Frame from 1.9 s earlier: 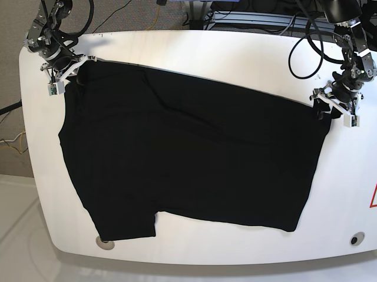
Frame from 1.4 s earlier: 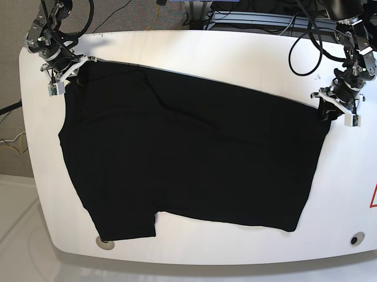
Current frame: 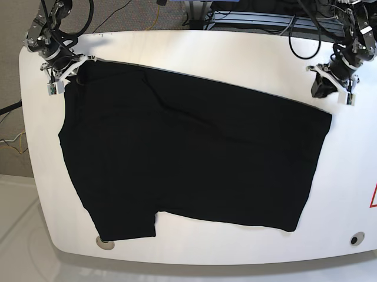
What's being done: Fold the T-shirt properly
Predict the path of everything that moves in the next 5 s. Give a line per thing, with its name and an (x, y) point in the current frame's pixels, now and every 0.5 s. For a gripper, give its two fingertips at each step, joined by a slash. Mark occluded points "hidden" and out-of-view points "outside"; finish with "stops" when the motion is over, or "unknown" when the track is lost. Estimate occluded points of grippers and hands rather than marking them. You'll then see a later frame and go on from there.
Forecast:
robot's left gripper: (318, 97)/(316, 97) (312, 103)/(302, 101) (328, 109)/(316, 107) (356, 117)/(336, 116) (357, 119)/(339, 121) (343, 126)/(326, 128) (341, 128)/(325, 131) (333, 135)/(317, 138) (320, 139)/(304, 141) (314, 137)/(309, 137) (313, 133)/(312, 133)
robot's right gripper: (85, 83)/(84, 83) (99, 88)/(97, 88) (98, 89)/(96, 89) stops

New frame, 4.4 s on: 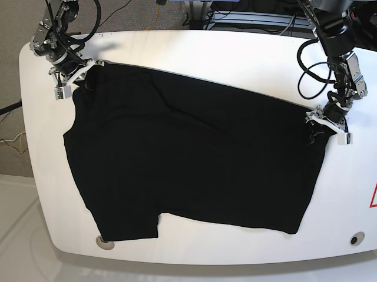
black T-shirt: (186, 152) (186, 151) (188, 149) (190, 146) (193, 139) (195, 133) (195, 128) (195, 125) stops
robot's left gripper: (318, 138)/(306, 139) (313, 135)/(312, 135) (313, 128)/(312, 128) (315, 120)/(314, 120) (319, 105)/(318, 105) (322, 88)/(320, 88) (321, 82)/(319, 82) (322, 78)/(321, 78) (323, 77)/(317, 77) (328, 79)/(315, 79) (328, 79)/(315, 79)
robot's right gripper: (94, 89)/(92, 89) (95, 89)/(93, 89) (95, 89)/(93, 89) (95, 86)/(93, 86) (94, 81)/(92, 81) (93, 78)/(91, 78) (93, 72)/(91, 72) (92, 68)/(90, 68) (93, 68)/(91, 68) (98, 68)/(89, 69) (97, 68)/(88, 69)

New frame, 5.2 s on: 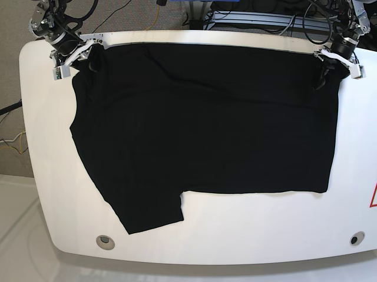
robot's left gripper: (328, 79)/(315, 79) (334, 81)/(321, 82) (351, 79)/(336, 82) (356, 73)/(339, 76) (352, 82)/(335, 84) (354, 96)/(336, 98) (360, 99)/(341, 99) (362, 108)/(343, 109) (364, 125)/(345, 126) (362, 153)/(342, 152) (353, 161)/(333, 159)
robot's right gripper: (97, 68)/(88, 69) (97, 70)/(88, 70) (97, 69)/(88, 70) (96, 71)/(87, 73) (93, 84)/(83, 86) (91, 86)/(80, 89) (73, 82)/(63, 83) (73, 100)/(62, 101) (88, 129)/(76, 132) (90, 154)/(77, 156) (103, 176)/(85, 179)

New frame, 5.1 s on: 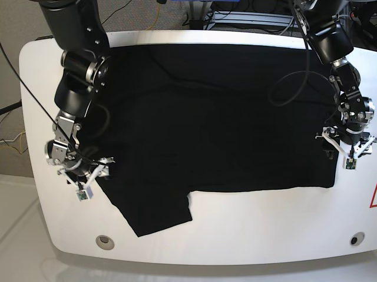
robot's left gripper: (353, 160)/(333, 159) (353, 157)/(333, 155) (354, 156)/(335, 155) (359, 155)/(340, 154) (362, 154)/(343, 153) (362, 154)/(343, 153) (362, 155)/(343, 153) (370, 164)/(350, 165) (355, 168)/(337, 170) (343, 172)/(326, 175) (345, 172)/(325, 177)
robot's right gripper: (108, 178)/(90, 181) (111, 191)/(94, 191) (108, 193)/(91, 193) (108, 178)/(91, 178) (119, 176)/(101, 178) (129, 178)/(115, 180) (123, 175)/(121, 175) (121, 171)/(119, 171) stops

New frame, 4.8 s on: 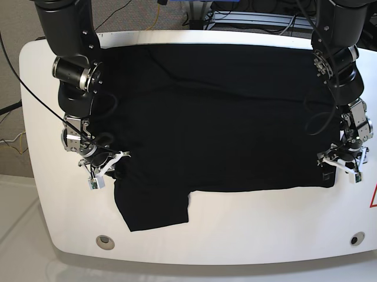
black T-shirt: (198, 123) (198, 123) (197, 123) (197, 123) (196, 123) (195, 119) (192, 119) (190, 119) (189, 119) (193, 118) (193, 116)
robot's left gripper: (348, 173)/(328, 178) (344, 170)/(324, 175) (335, 166)/(315, 171) (330, 165)/(311, 171) (320, 167)/(319, 167) (328, 168)/(327, 168) (327, 182)/(325, 182) (323, 180)/(322, 180) (321, 171)/(320, 171) (337, 180)/(336, 180) (347, 186)/(345, 186)
robot's right gripper: (122, 171)/(120, 171) (120, 171)/(118, 171) (120, 170)/(118, 170) (120, 170)/(118, 170) (120, 170)/(118, 170) (115, 169)/(113, 169) (107, 161)/(106, 162) (99, 170)/(97, 170) (88, 170)/(86, 171) (81, 168)/(80, 169) (70, 163)/(68, 164)

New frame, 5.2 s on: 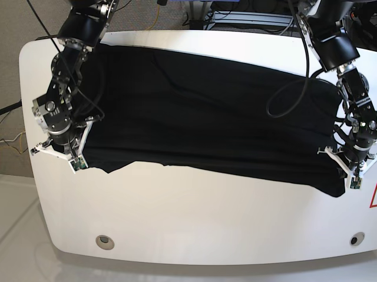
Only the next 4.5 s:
black T-shirt: (193, 116) (176, 107) (159, 98) (148, 94) stops
robot's left gripper: (347, 179)/(345, 179) (344, 161)/(342, 161) (354, 147)/(353, 147) (351, 139)/(350, 139) (348, 139)/(347, 138) (339, 140)/(338, 140) (341, 141)/(323, 137) (328, 156)/(304, 149) (293, 159)/(271, 149) (268, 153)/(267, 153)
robot's right gripper: (70, 154)/(68, 154) (70, 130)/(69, 131) (52, 109)/(51, 110) (55, 102)/(53, 103) (58, 84)/(56, 85) (65, 69)/(64, 70) (71, 68)/(59, 74) (70, 79)/(54, 88) (69, 85)/(52, 94) (66, 90)/(65, 91)

